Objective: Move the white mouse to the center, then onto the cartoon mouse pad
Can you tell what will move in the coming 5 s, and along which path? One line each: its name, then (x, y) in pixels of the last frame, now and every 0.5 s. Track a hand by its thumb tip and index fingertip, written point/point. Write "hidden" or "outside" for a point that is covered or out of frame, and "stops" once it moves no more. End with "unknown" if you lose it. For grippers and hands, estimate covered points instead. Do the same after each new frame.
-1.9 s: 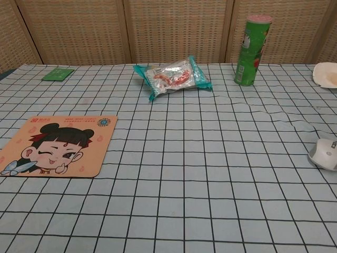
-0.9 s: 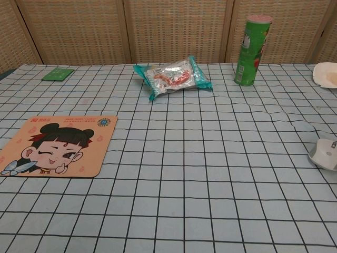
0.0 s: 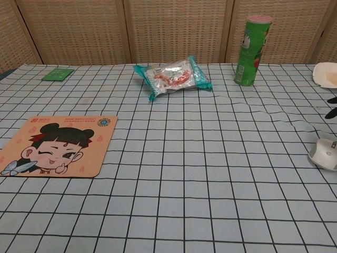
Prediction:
white computer mouse: (327, 154) (327, 154) (327, 154) (327, 154) (322, 152) (311, 148) (276, 134) (215, 132) (183, 133) (161, 144) (161, 146)
right robot hand: (336, 159)/(325, 118) (336, 166)/(321, 127) (336, 167)/(315, 131) (336, 168)/(313, 137) (332, 166)/(312, 137) (320, 161)/(300, 133) (286, 147)/(266, 120) (226, 142)/(204, 119) (195, 142)/(173, 121) (175, 153)/(153, 133) (175, 152)/(152, 131)

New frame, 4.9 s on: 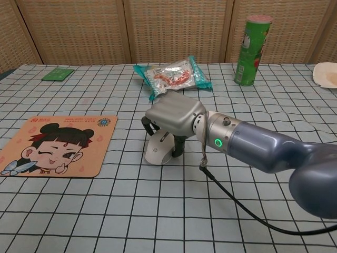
white computer mouse: (160, 147) (166, 144) (166, 144) (166, 144) (166, 144) (166, 144) (166, 144) (166, 144) (168, 144) (175, 143) (177, 143)
right robot hand: (173, 155)/(151, 134) (183, 141)/(157, 116) (268, 132)/(246, 94) (319, 126)/(300, 81) outside outside outside outside outside outside outside
left robot hand: outside outside outside outside (8, 118)/(38, 54) (58, 121)/(90, 65) (107, 129)/(143, 81) (131, 136)/(168, 93) (148, 144)/(188, 105) (157, 152)/(200, 113) (158, 151)/(201, 113)

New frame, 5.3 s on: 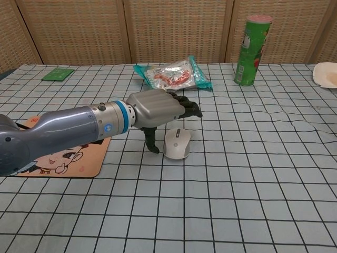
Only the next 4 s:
white computer mouse: (177, 143) (178, 143) (178, 135) (131, 124) (76, 131) (51, 144) (49, 144) (51, 140) (53, 143)
left robot hand: (158, 152)/(201, 116) (164, 154)/(196, 133) (164, 149)/(193, 129) (118, 139)/(147, 119) (63, 145)/(93, 126) (34, 152)/(70, 137) (31, 151)/(68, 139) (30, 144)/(69, 131) (26, 133)/(65, 107)

